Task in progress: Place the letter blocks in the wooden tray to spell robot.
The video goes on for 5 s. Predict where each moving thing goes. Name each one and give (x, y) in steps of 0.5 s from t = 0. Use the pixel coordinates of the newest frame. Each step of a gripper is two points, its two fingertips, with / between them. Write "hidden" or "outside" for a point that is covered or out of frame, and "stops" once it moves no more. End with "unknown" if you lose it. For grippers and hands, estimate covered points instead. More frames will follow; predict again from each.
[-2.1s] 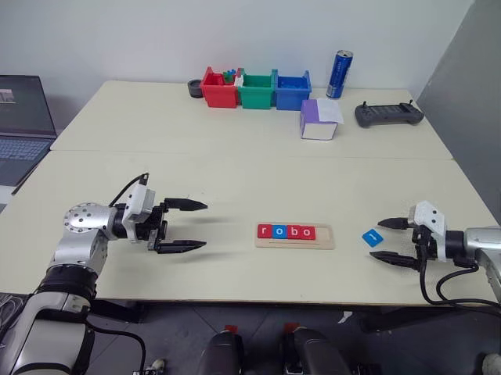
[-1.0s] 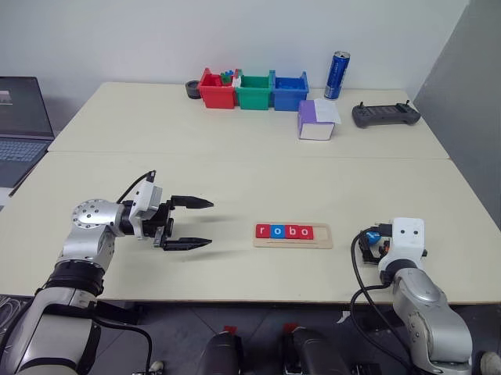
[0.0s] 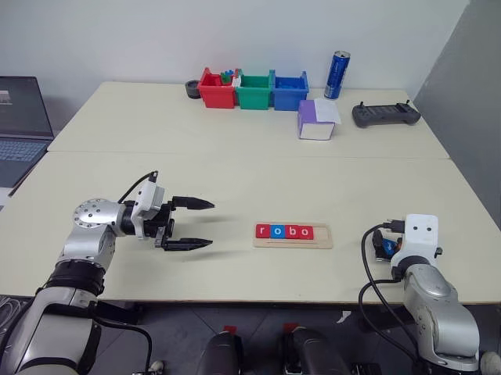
blue letter t block: (389, 247) (387, 248) (377, 244) (337, 230) (342, 233) (347, 237) (352, 240) (352, 240) (360, 239) (354, 247) (348, 251)
left gripper: (215, 206)/(213, 241) (216, 204)/(214, 240) (217, 205)/(215, 241) (211, 206)/(210, 242) (209, 208)/(208, 243) (206, 209)/(205, 244) (207, 209)/(206, 244) (208, 209)/(207, 244) (208, 207)/(207, 243) (206, 206)/(206, 242) (203, 208)/(202, 244)
right gripper: (395, 242)/(377, 235) (396, 244)/(368, 242) (381, 237)/(369, 242) (326, 221)/(323, 235) (340, 217)/(328, 230) (355, 212)/(333, 226) (374, 215)/(341, 223) (371, 233)/(333, 239) (368, 232)/(347, 238) (350, 240)/(345, 252) (338, 244)/(341, 262)

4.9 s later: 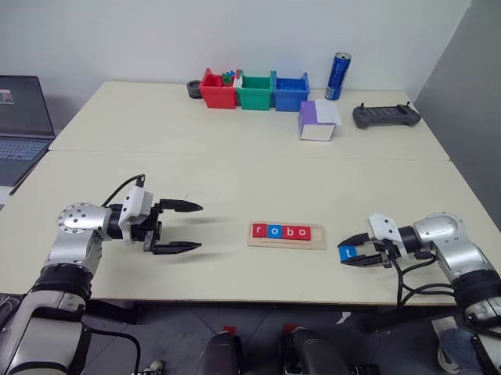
blue letter t block: (348, 252) (348, 248) (348, 248) (339, 240) (330, 233) (324, 230) (322, 232) (320, 232) (315, 232) stops
right gripper: (337, 246)/(341, 262) (339, 234)/(343, 260) (345, 233)/(350, 262) (337, 228)/(340, 253) (329, 223)/(330, 243) (324, 222)/(325, 239) (322, 224)/(323, 240) (320, 225)/(322, 241) (315, 224)/(316, 240) (314, 224)/(315, 240) (315, 209)/(322, 236)

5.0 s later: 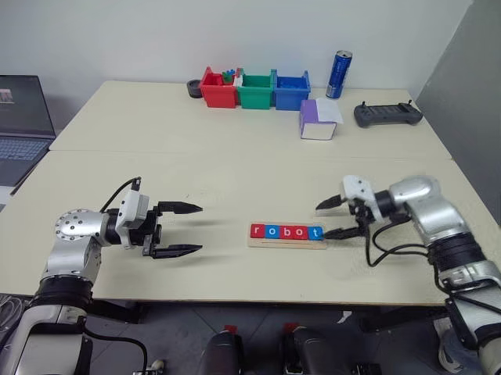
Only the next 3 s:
left gripper: (203, 209)/(203, 246) (182, 213)/(180, 252) (196, 211)/(194, 250) (199, 211)/(197, 250) (201, 211)/(199, 250) (198, 205)/(199, 243) (189, 198)/(192, 237)
right gripper: (315, 209)/(322, 236) (395, 220)/(391, 248) (338, 213)/(333, 241) (330, 218)/(328, 236) (321, 223)/(322, 231) (344, 224)/(345, 230) (391, 228)/(391, 245)

